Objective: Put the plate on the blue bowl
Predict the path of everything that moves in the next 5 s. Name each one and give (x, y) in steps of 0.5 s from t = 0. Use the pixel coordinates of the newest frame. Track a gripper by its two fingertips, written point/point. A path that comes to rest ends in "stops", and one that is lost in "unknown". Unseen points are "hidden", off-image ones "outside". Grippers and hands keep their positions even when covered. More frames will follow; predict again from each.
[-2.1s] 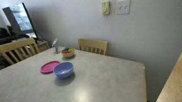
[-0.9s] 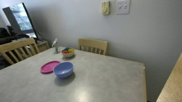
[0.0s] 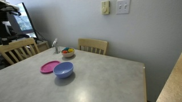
gripper: (7, 44)/(4, 41) (28, 46)/(20, 45) (38, 51)/(27, 51) (40, 53)/(28, 53) (43, 57)/(32, 57) (46, 60)/(36, 60) (46, 61)/(36, 60) (45, 65)/(35, 65) (44, 68)/(37, 67) (44, 68)/(39, 68) (43, 67)/(42, 67)

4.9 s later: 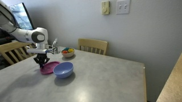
gripper: (43, 68)/(41, 68) (43, 67)/(41, 67) (41, 63)/(40, 63) (40, 59)/(39, 60) (44, 59)/(39, 60) (47, 63)/(37, 62) (45, 64)/(37, 63) (46, 65)/(38, 63) (47, 67)/(39, 65) (45, 67)/(42, 66) (44, 66)/(43, 66)

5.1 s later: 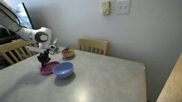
pink plate: (50, 68) (48, 65) (47, 62) (48, 60) (51, 60) (54, 61) (56, 62) (58, 63) (61, 63) (61, 65) (62, 66)
gripper: (44, 66)/(43, 66) (43, 64)/(42, 64) (40, 61)/(39, 61) (41, 60)/(40, 60) (46, 59)/(45, 59) (49, 61)/(48, 61) (50, 61)/(49, 61) (52, 61)/(51, 61) (55, 62)/(54, 62) (55, 63)/(54, 63) (55, 65)/(54, 64)

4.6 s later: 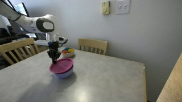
pink plate: (61, 66) (62, 66) (63, 66) (63, 67) (64, 66) (65, 66) stops
gripper: (55, 63)/(54, 63) (55, 65)/(54, 64) (56, 64)/(55, 64) (57, 64)/(56, 64) (58, 64)/(57, 64) (58, 64)/(57, 64) (59, 65)/(55, 64) (61, 63)/(53, 61) (58, 57)/(50, 56) (48, 51)/(41, 50) (39, 50)/(29, 48)

